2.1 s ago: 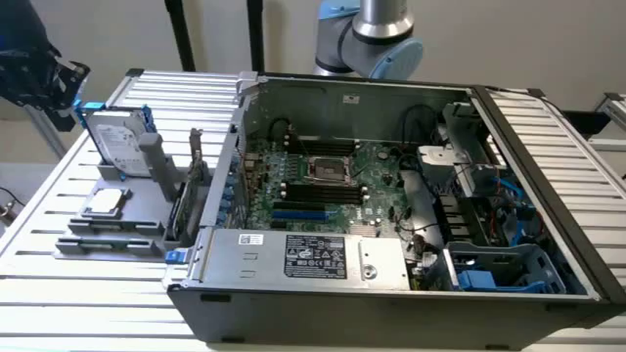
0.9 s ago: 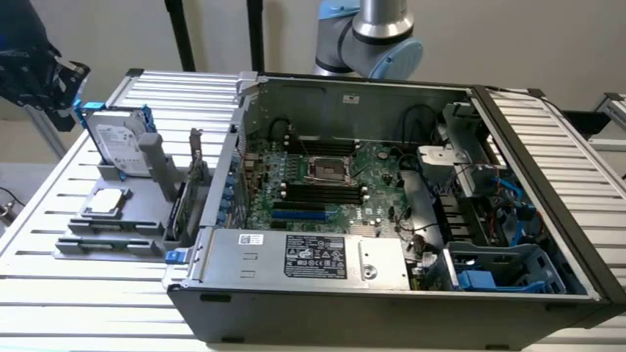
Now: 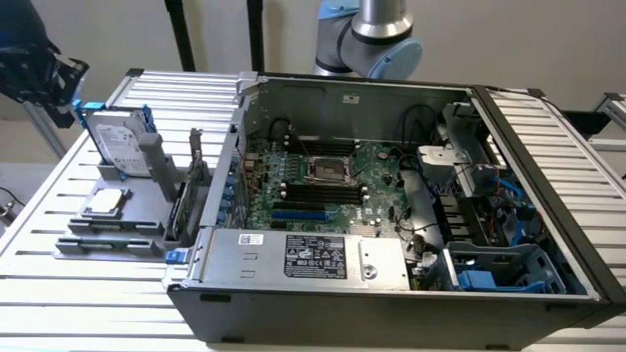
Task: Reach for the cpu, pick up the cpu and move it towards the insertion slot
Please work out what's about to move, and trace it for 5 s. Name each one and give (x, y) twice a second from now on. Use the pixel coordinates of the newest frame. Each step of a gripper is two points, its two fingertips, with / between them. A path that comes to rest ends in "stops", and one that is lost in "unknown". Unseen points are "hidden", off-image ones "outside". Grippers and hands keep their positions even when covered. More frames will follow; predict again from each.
gripper: (68, 125)/(67, 125) (67, 125)/(64, 125) (74, 125)/(57, 125) (83, 127)/(50, 126) (90, 131)/(47, 130) (92, 136)/(49, 135) (92, 140)/(50, 139) (93, 145)/(51, 144) (95, 150)/(54, 149) (97, 155)/(57, 154) (99, 160)/(59, 159)

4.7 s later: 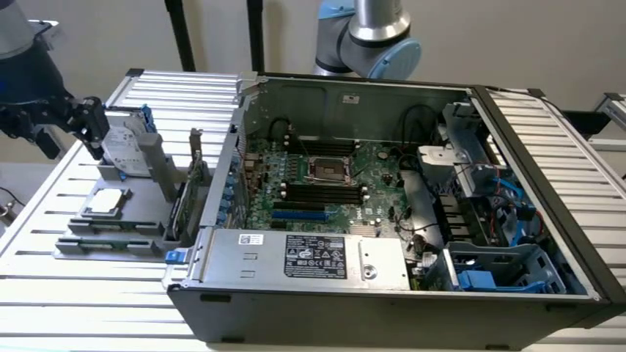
gripper: (98, 157)/(57, 156) (100, 162)/(60, 161) (102, 167)/(62, 166) (103, 171)/(64, 171) (105, 176)/(67, 175) (107, 180)/(69, 180) (109, 185)/(72, 184) (113, 189)/(76, 188) (117, 192)/(80, 192) (119, 196)/(83, 195) (121, 199)/(85, 199)

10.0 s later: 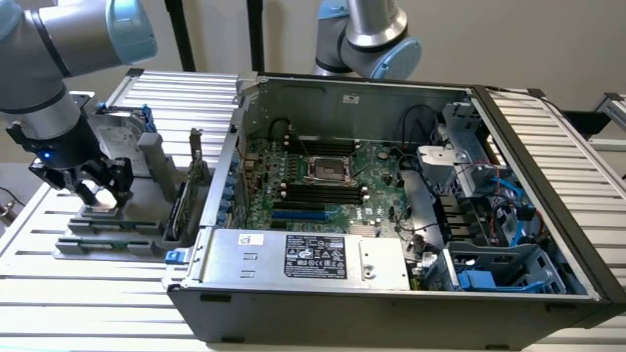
square silver CPU: (105, 200) (105, 200) (104, 200) (103, 198) (101, 194) (97, 188) (93, 180) (89, 171) (87, 161) (89, 149) (95, 138)
gripper: (122, 202)/(92, 202) (121, 203)/(93, 202) (120, 203)/(94, 202) (118, 201)/(92, 200) (117, 198)/(90, 198) (113, 193)/(86, 192) (109, 184)/(81, 183) (106, 175)/(77, 174) (104, 165)/(74, 164) (104, 154)/(74, 153) (112, 143)/(80, 142)

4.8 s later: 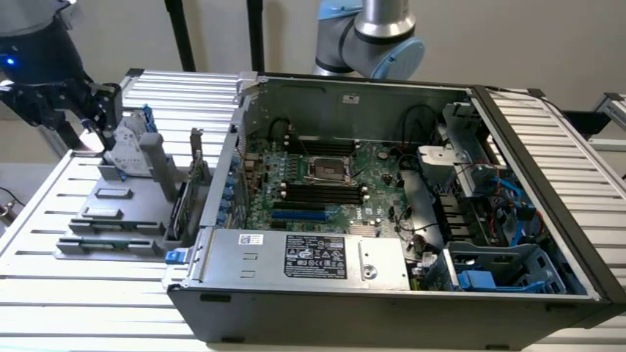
square silver CPU: (91, 143) (100, 132) (112, 123) (127, 117) (142, 112) (158, 108) (175, 108) (193, 108) (210, 108) (228, 108) (245, 108)
gripper: (108, 148)/(77, 147) (118, 136)/(86, 135) (129, 124)/(95, 123) (142, 116)/(108, 114) (159, 112)/(125, 111) (176, 110)/(142, 109) (193, 110)/(159, 108) (210, 110)/(176, 108) (227, 110)/(193, 109) (244, 111)/(210, 109) (261, 111)/(227, 110)

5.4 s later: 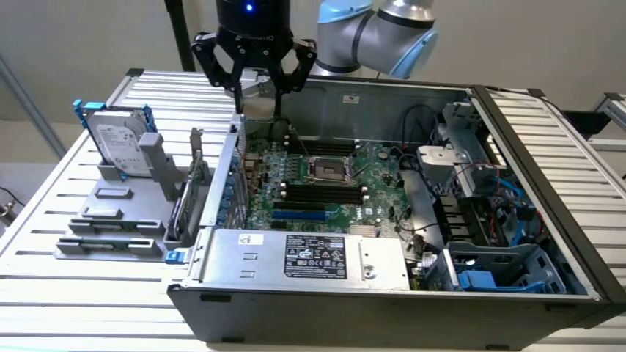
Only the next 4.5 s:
square silver CPU: (258, 110) (276, 113) (292, 115) (308, 116) (320, 114) (329, 110) (336, 106) (341, 105) stops
gripper: (275, 112)/(241, 111) (292, 115)/(258, 114) (308, 119)/(275, 117) (324, 119)/(292, 118) (335, 117)/(304, 115) (344, 113)/(314, 112) (351, 110)/(322, 109) (355, 108)/(326, 107) stops

